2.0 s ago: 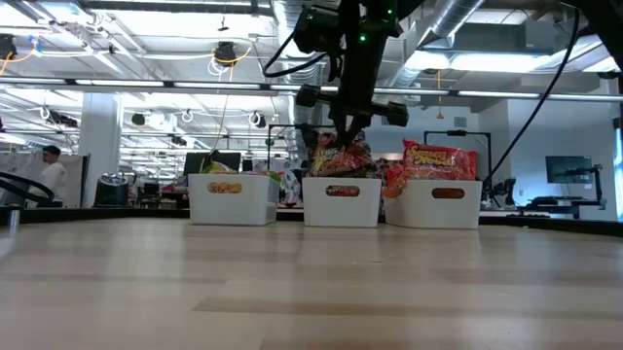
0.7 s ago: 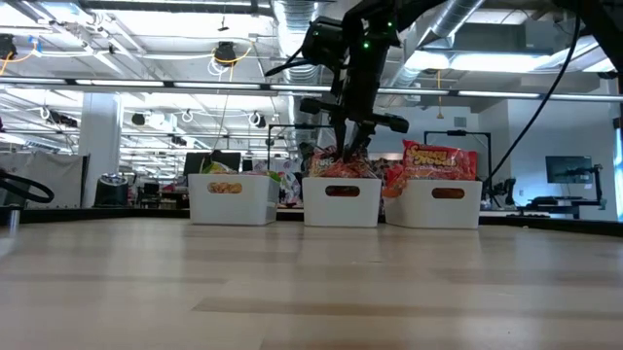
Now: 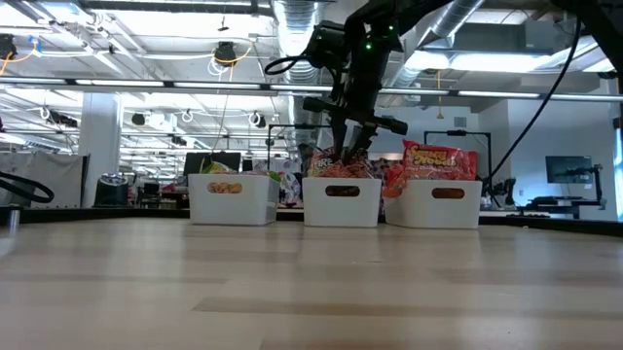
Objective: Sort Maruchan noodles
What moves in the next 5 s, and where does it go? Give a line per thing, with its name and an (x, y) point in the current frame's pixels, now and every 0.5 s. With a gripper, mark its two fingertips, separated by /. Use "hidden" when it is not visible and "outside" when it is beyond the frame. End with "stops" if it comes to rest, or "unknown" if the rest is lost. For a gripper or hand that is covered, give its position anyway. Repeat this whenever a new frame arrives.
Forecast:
robot's left gripper: outside outside outside outside outside outside (168, 3)/outside (131, 8)/outside (66, 20)/(70, 6) outside outside
robot's right gripper: (333, 161)/(343, 164) (330, 160)/(342, 163) (329, 166)/(341, 170) (334, 165)/(346, 168) (331, 160)/(343, 163) (331, 114)/(342, 119) (330, 42)/(340, 53) (341, 10)/(347, 26) (352, 5)/(353, 22) (378, 23)/(376, 38) (385, 28)/(384, 41)

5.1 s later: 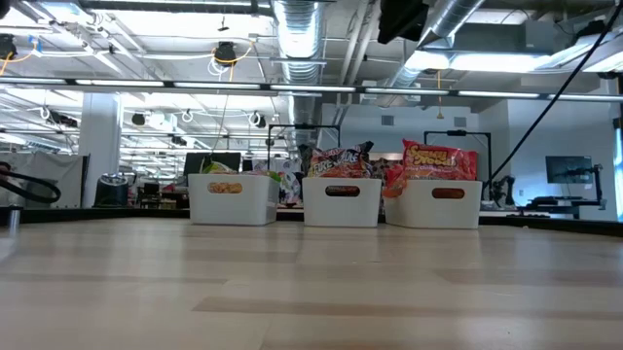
green and pink lime chili shrimp ramen packet: hidden hidden hidden hidden hidden hidden hidden hidden (44, 218) (88, 216) (131, 215)
robot's left gripper: outside outside outside outside outside outside outside outside (28, 178)/(28, 178) (128, 184)/(128, 184) (175, 188)/(175, 188)
robot's right gripper: (383, 26)/(382, 40) (381, 25)/(382, 40) (380, 25)/(383, 40) (365, 16)/(369, 33) (365, 16)/(368, 32) (365, 16)/(368, 32) (364, 16)/(368, 32) (362, 19)/(367, 34) stops

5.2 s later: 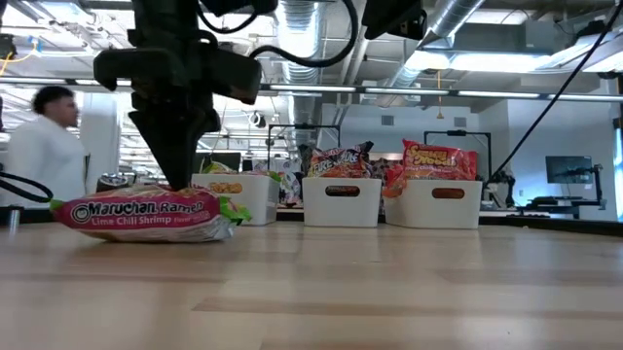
green and pink lime chili shrimp ramen packet: (149, 214) (147, 214) (147, 214) (147, 214) (147, 214) (147, 214) (146, 214) (142, 212) (133, 208) (159, 201) (193, 193)
robot's left gripper: (183, 190)/(183, 190) (187, 191)/(184, 187) (196, 188)/(199, 176) (209, 186)/(216, 173) (200, 189)/(208, 178) (196, 184)/(200, 164) (189, 201)/(190, 187) (176, 225)/(175, 213) (172, 220)/(172, 220) (194, 181)/(194, 181) (215, 163)/(215, 163)
robot's right gripper: (365, 21)/(368, 36) (365, 21)/(368, 36) (366, 21)/(368, 36) (366, 21)/(367, 36) (366, 22)/(367, 36) (360, 33)/(361, 45) (360, 33)/(361, 45) (359, 34)/(360, 46) stops

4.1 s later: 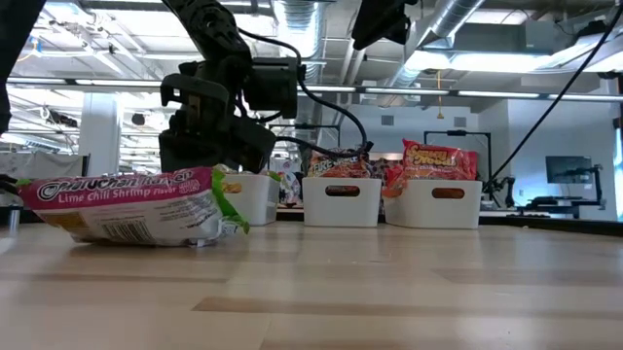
green and pink lime chili shrimp ramen packet: (131, 207) (166, 199) (200, 191) (229, 173) (232, 145) (247, 110) (241, 131) (236, 153) (235, 158) stops
robot's left gripper: (171, 218)/(171, 218) (202, 169)/(202, 169) (218, 166)/(218, 166) (229, 143)/(229, 143) (226, 121)/(226, 121) (239, 91)/(239, 91) (234, 102)/(234, 102) (233, 129)/(233, 129) (231, 143)/(231, 143) (230, 143)/(231, 143) (242, 116)/(245, 114)
robot's right gripper: (354, 35)/(356, 47) (355, 33)/(357, 42) (356, 38)/(358, 45) (361, 41)/(362, 48) (361, 44)/(362, 51) (359, 46)/(360, 52) stops

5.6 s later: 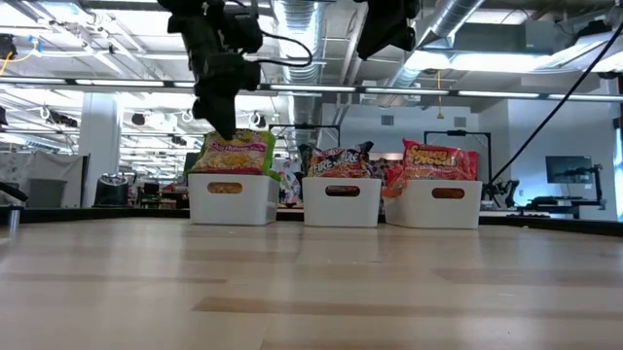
robot's left gripper: (229, 138)/(233, 132) (228, 160)/(232, 155) (225, 186)/(229, 183) (234, 163)/(237, 157) (248, 96)/(250, 86) (220, 32)/(220, 19) (174, 20)/(171, 5) (158, 60)/(155, 47) (169, 104)/(166, 94) (172, 116)/(172, 105) (172, 118)/(172, 113)
robot's right gripper: (358, 51)/(360, 57) (358, 52)/(360, 58) (358, 52)/(360, 58) (359, 52)/(361, 58) (353, 45)/(355, 51) (372, 25)/(374, 32) (395, 21)/(395, 29) (412, 58)/(411, 67) (424, 95)/(422, 103) (444, 110)/(442, 117) (473, 128)/(470, 134)

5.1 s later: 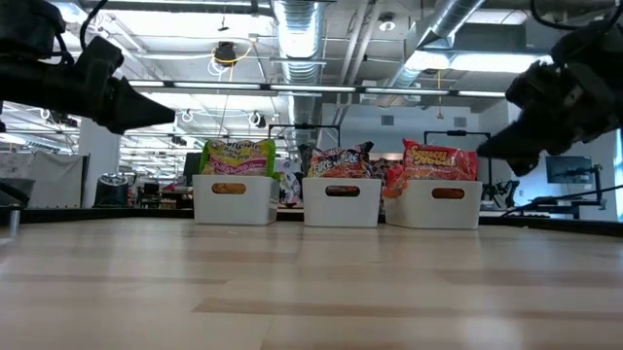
robot's left gripper: (172, 118)/(172, 114) (172, 117)/(172, 115) (173, 114)/(172, 111) (166, 99)/(158, 94) (159, 93)/(148, 87) stops
robot's right gripper: (478, 143)/(475, 148) (487, 163)/(484, 168) (488, 163)/(486, 168) (514, 75)/(506, 83) (523, 60)/(515, 68) stops

